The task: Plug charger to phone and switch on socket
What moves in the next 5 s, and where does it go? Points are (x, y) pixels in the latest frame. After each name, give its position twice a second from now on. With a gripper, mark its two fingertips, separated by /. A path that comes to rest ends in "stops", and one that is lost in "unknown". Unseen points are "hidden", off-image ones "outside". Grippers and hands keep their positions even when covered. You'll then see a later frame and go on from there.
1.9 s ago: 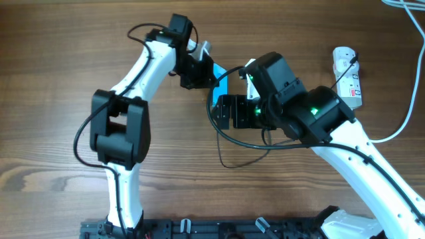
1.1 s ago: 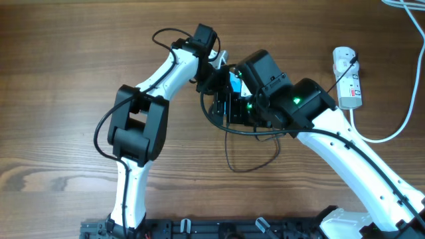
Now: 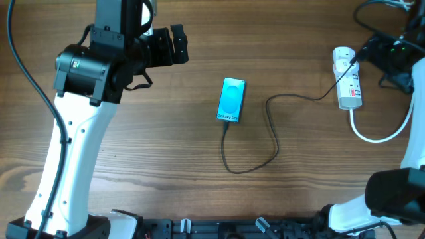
robot's right gripper: (365, 56)/(397, 79) (385, 66)/(416, 85) (361, 79)/(387, 95) (358, 75)/(383, 91) (355, 77)/(380, 93) (375, 70)/(401, 91) (333, 79)/(370, 88) (323, 102)/(354, 118) (316, 105)/(348, 119) (307, 123)/(348, 114) (291, 129)/(328, 116)

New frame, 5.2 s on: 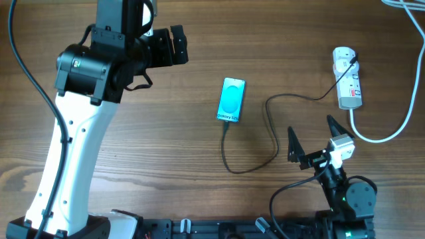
robot's left gripper: (145, 45)/(185, 41) (145, 45)/(185, 41) (145, 45)/(185, 41) (145, 45)/(185, 41) (144, 50)/(184, 46) (139, 92)/(178, 89) (138, 105)/(173, 109) (126, 121)/(162, 128) (128, 119)/(164, 131) (124, 121)/(159, 127) (120, 126)/(154, 128)
robot's right gripper: (290, 127)/(327, 116) (295, 126)/(331, 119) stops

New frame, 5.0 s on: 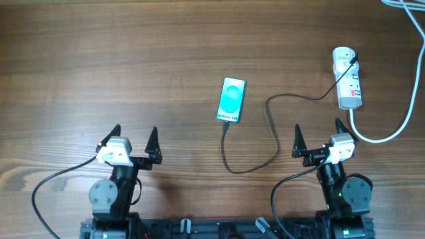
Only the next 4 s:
robot's left gripper: (120, 126)/(154, 128) (110, 127)/(147, 127) stops

